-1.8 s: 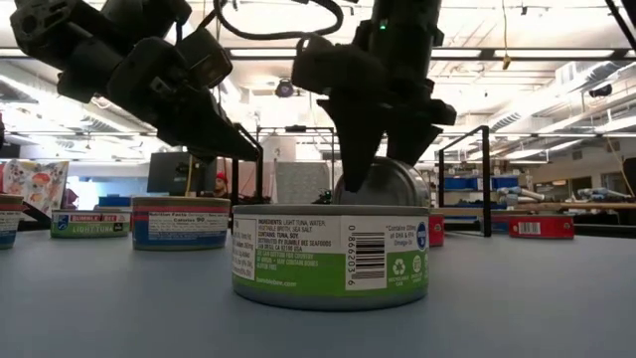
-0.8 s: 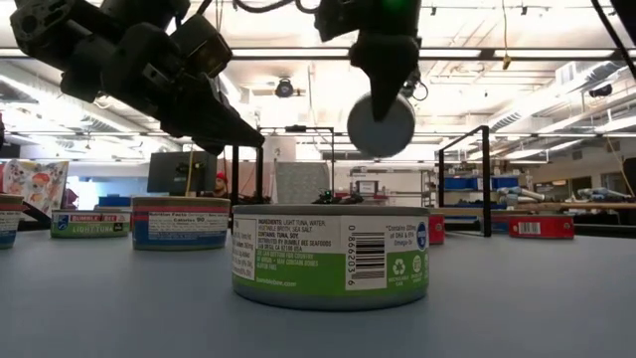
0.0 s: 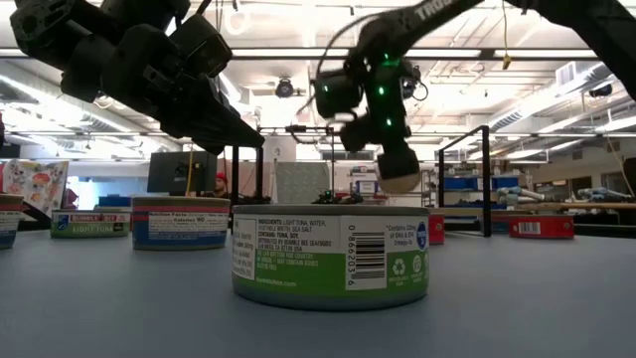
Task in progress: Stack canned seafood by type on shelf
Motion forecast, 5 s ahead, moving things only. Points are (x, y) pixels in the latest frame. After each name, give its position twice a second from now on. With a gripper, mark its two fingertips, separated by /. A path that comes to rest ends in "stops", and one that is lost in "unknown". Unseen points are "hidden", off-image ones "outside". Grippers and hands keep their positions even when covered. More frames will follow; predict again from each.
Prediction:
green-label silver tuna can: (399, 174) (407, 191) (408, 195) (408, 199) stops
robot's left gripper: (260, 141)/(260, 141) (260, 141)/(260, 141) (257, 139)/(256, 139) (256, 139)/(256, 138) (265, 136)/(264, 135) (267, 141)/(267, 141) (262, 136)/(262, 136) (226, 133)/(226, 133) (236, 145)/(235, 145) stops
robot's right gripper: (398, 176)/(395, 166) (405, 189)/(403, 179) (408, 196)/(405, 183) (414, 194)/(412, 183) (384, 166)/(385, 166) (398, 194)/(399, 194) (395, 177)/(395, 177) (412, 128)/(412, 128) (431, 186)/(431, 186) (402, 216)/(402, 216) (389, 217)/(389, 217)

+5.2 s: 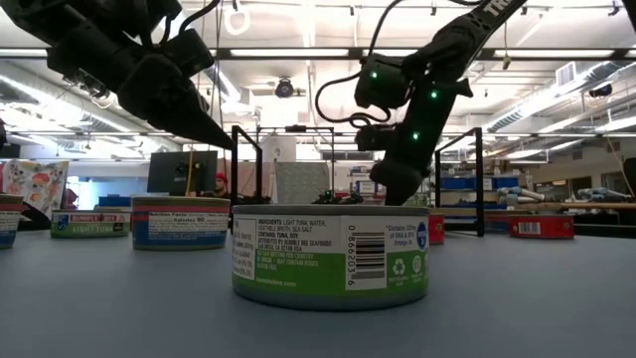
blue and red seafood can: (181, 223) (181, 223) (181, 223) (181, 223) (181, 223) (181, 223) (179, 223) (167, 195) (192, 162) (201, 152) (195, 195)
robot's left gripper: (233, 146)/(233, 146) (226, 136)/(226, 136) (194, 109)/(193, 109) (121, 131)/(114, 129) (144, 175)/(122, 179) (148, 201)/(126, 209) (145, 207)/(138, 210) (136, 167)/(136, 167) (178, 101)/(178, 100) (209, 89)/(209, 89) (203, 129)/(203, 129)
robot's right gripper: (387, 214)/(387, 214) (373, 150)/(373, 150) (372, 127)/(372, 127) (362, 130)/(362, 131) (355, 125)/(355, 126) (353, 123)/(353, 124) (353, 123)/(353, 124) (353, 123)/(353, 124) (355, 120)/(355, 121) stops

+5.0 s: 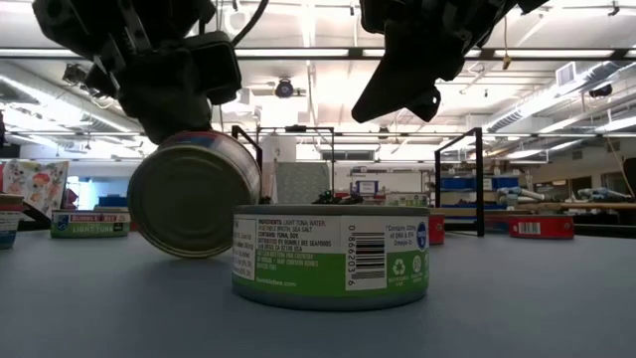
blue and red seafood can: (195, 195) (203, 198) (216, 201) (216, 201) (216, 201) (216, 201) (216, 201) (216, 201) (231, 188) (257, 167) (282, 146)
robot's left gripper: (203, 129)/(203, 129) (216, 145)/(212, 137) (247, 132)/(230, 108) (241, 120)/(201, 93) (241, 126)/(190, 113) (241, 155)/(189, 153) (237, 170)/(184, 169) (238, 168)/(194, 166) (250, 145)/(219, 147) (275, 112)/(269, 127) (289, 128)/(289, 144)

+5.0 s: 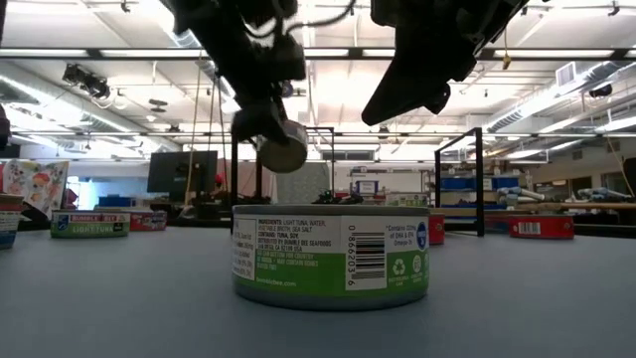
blue and red seafood can: (282, 146) (282, 170) (282, 182) (282, 185) (282, 185) (281, 193) stops
robot's left gripper: (289, 128)/(289, 144) (292, 158)/(290, 174) (286, 167)/(285, 182) (290, 169)/(288, 185) (290, 167)/(288, 187) (285, 174)/(284, 193) (299, 159)/(301, 172) (304, 131)/(305, 131) (296, 175)/(296, 175) (295, 184)/(295, 185) (303, 184)/(303, 184)

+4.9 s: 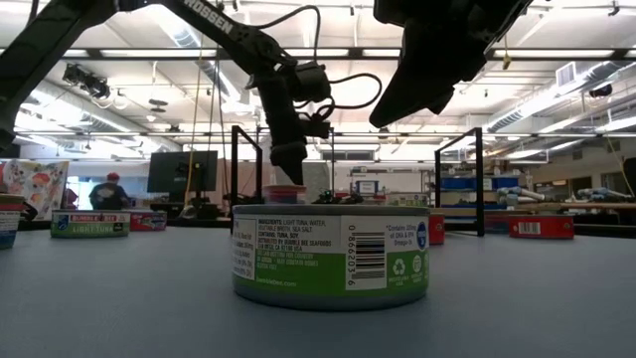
robot's left gripper: (300, 188)/(300, 188) (307, 172)/(307, 172) (307, 161)/(307, 161) (329, 77)/(329, 77) (324, 54)/(324, 54) (275, 41)/(275, 41) (220, 45)/(220, 45) (155, 94)/(155, 94) (115, 163)/(115, 163) (96, 193)/(96, 193) (89, 204)/(89, 204)
robot's right gripper: (374, 123)/(374, 124) (378, 120)/(378, 121) (365, 111)/(365, 111) (361, 106)/(361, 106) (356, 100)/(356, 101) (329, 82)/(329, 82) (304, 69)/(304, 70) (284, 31)/(284, 31) (289, 43)/(289, 43) stops

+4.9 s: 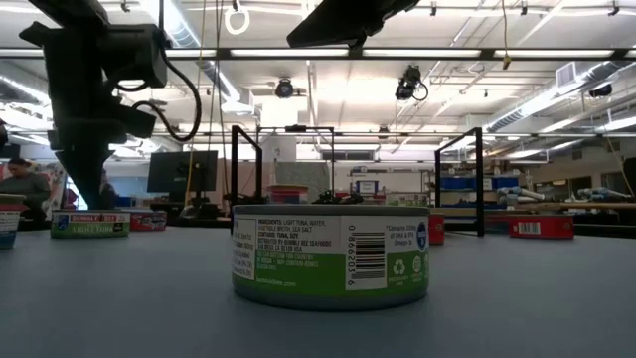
green light tuna can: (90, 224) (90, 224) (80, 224) (61, 224) stops
robot's left gripper: (93, 203)/(93, 203) (98, 203)/(98, 203) (93, 216)/(93, 216) (97, 192)/(97, 192) (158, 159)/(158, 160) (148, 186)/(148, 186) (140, 206)/(140, 206) (143, 217)/(143, 217) (137, 218)/(137, 218) stops

